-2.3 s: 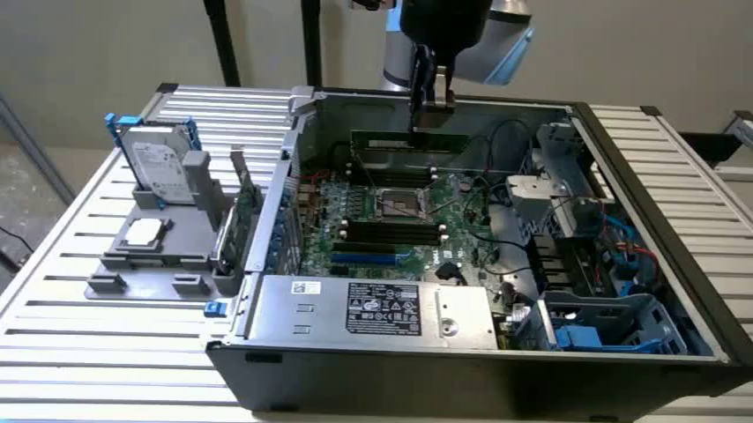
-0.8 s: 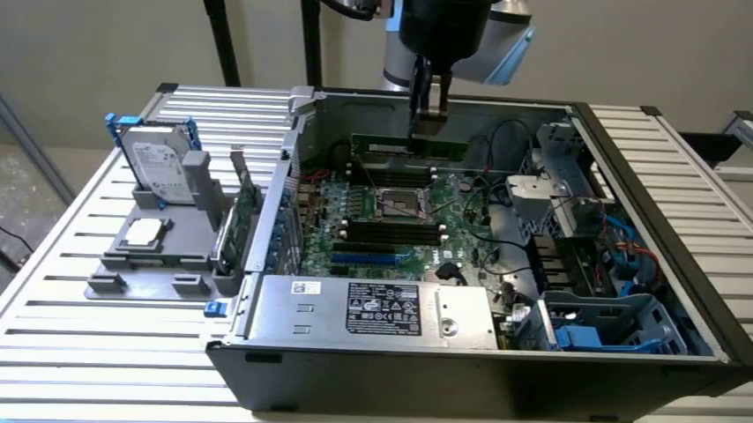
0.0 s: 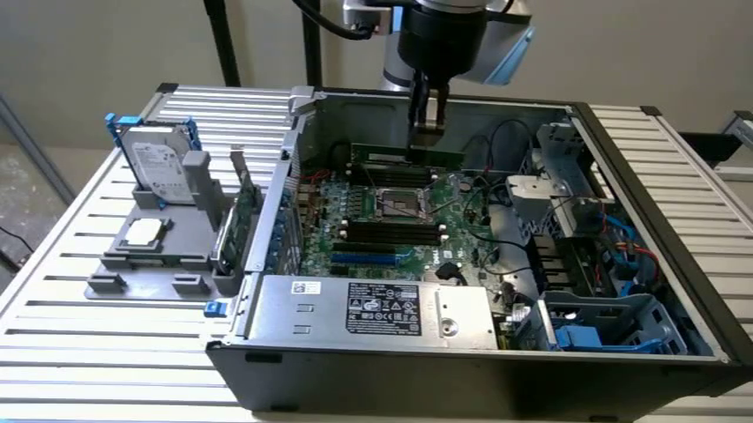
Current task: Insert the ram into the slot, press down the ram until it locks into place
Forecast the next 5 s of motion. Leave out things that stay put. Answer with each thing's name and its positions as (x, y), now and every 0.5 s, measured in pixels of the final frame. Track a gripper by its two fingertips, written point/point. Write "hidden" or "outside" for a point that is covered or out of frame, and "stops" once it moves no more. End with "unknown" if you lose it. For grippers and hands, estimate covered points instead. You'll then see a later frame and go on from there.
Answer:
green RAM stick: (407, 157) (407, 163) (407, 169) (405, 175) (405, 181) (404, 186) (403, 192) (402, 197) (401, 202) (401, 207) (400, 212)
gripper: (413, 155)/(413, 157) (413, 162)/(413, 163) (412, 168)/(412, 169) (411, 173)/(411, 175) (410, 179)/(410, 181) (409, 184)/(409, 186) (408, 190)/(409, 192) (408, 196)/(408, 198) (407, 201)/(407, 203) (406, 206)/(406, 208) (405, 211)/(405, 213)

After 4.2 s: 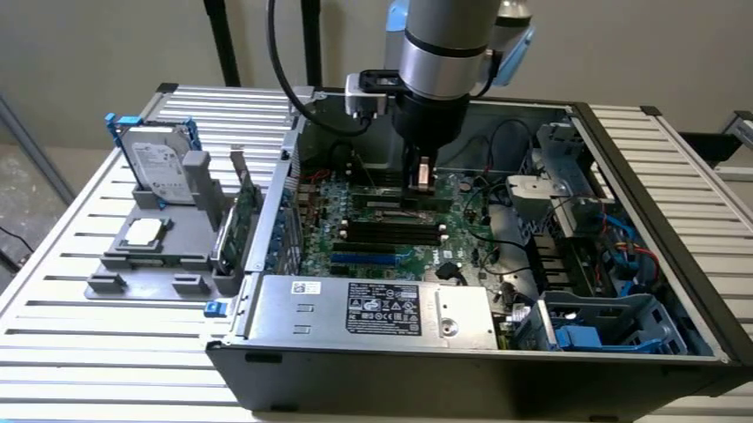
green RAM stick: (401, 204) (400, 209) (400, 214) (399, 218) (398, 223) stops
gripper: (407, 203)/(407, 205) (406, 208)/(406, 210) (405, 213)/(405, 215) (404, 219)/(405, 220) (404, 223)/(404, 225) stops

